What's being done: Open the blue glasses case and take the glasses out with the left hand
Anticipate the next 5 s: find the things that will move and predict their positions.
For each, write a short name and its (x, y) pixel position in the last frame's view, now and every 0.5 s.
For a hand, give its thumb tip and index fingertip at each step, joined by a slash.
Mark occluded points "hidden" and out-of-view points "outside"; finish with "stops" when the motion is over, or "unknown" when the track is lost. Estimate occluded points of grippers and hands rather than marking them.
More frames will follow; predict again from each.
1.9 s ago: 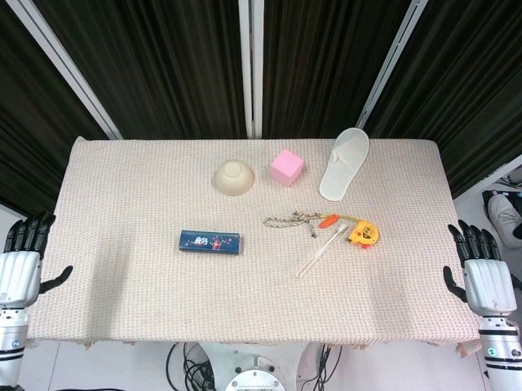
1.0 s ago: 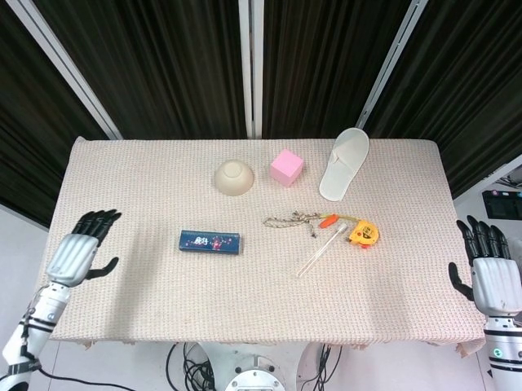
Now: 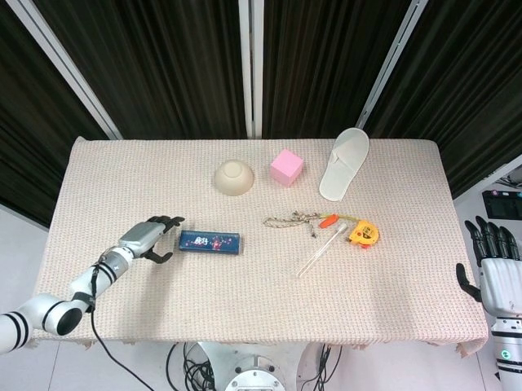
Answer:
left robot hand: (171, 253)/(184, 219) (180, 261)/(193, 226) (182, 266)/(196, 228) (190, 266)/(207, 220) (206, 261)/(217, 222) (203, 261)/(214, 223) (204, 262)/(214, 225) (201, 258)/(211, 227) (200, 257)/(209, 234) (195, 253)/(207, 229) (191, 245)/(200, 220)

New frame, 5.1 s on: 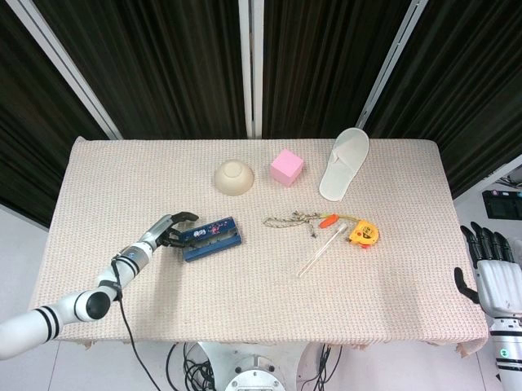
blue glasses case: (210, 239) (210, 236) (208, 231) (208, 231) (208, 231) (204, 230) (190, 227) (178, 232) (173, 240) (175, 249) (177, 253)
thin-framed glasses: (212, 240) (212, 240) (212, 240) (212, 240) (213, 241) hidden hidden (189, 228) (177, 228) (175, 236) (175, 240)
left robot hand: (190, 244)/(198, 218) (193, 223)/(192, 193) (201, 256)/(215, 217) (202, 258)/(216, 226) (221, 268)/(243, 238) (225, 259)/(247, 230) (212, 241)/(227, 206) (191, 233)/(204, 191) (176, 230)/(182, 193) (174, 235)/(179, 200) (176, 237)/(184, 203)

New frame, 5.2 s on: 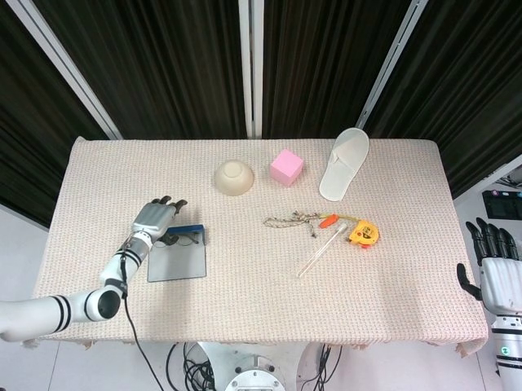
blue glasses case: (177, 253) (177, 253) (177, 253) (177, 254) (176, 251) (181, 242) (188, 232) stops
thin-framed glasses: (175, 240) (175, 240) (175, 240) (175, 241) (176, 238) (181, 230) (182, 235) (175, 256) stops
left robot hand: (178, 237)/(187, 202) (183, 237)/(185, 216) (181, 235)/(178, 224) (177, 235)/(175, 226) (178, 232)/(178, 224) (181, 224)/(183, 215) (185, 215)/(188, 206) (185, 219)/(188, 199) (184, 226)/(188, 179) (177, 236)/(187, 200) (165, 261)/(175, 234)

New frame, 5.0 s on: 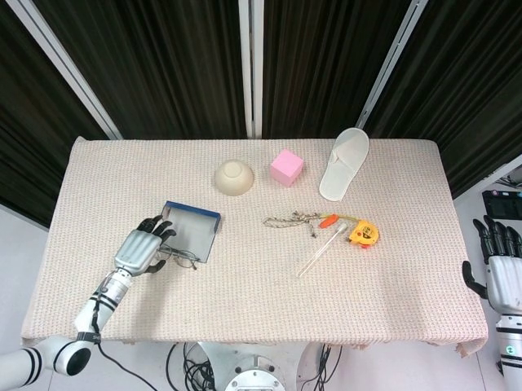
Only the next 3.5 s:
thin-framed glasses: (175, 255) (175, 255) (173, 258) (174, 258) (172, 262) (169, 279) stops
left robot hand: (165, 261)/(175, 234) (171, 264)/(180, 244) (175, 261)/(178, 252) (176, 259)/(177, 252) (172, 262)/(173, 256) (168, 279)/(169, 272) (171, 289)/(183, 255) (140, 264)/(146, 219)

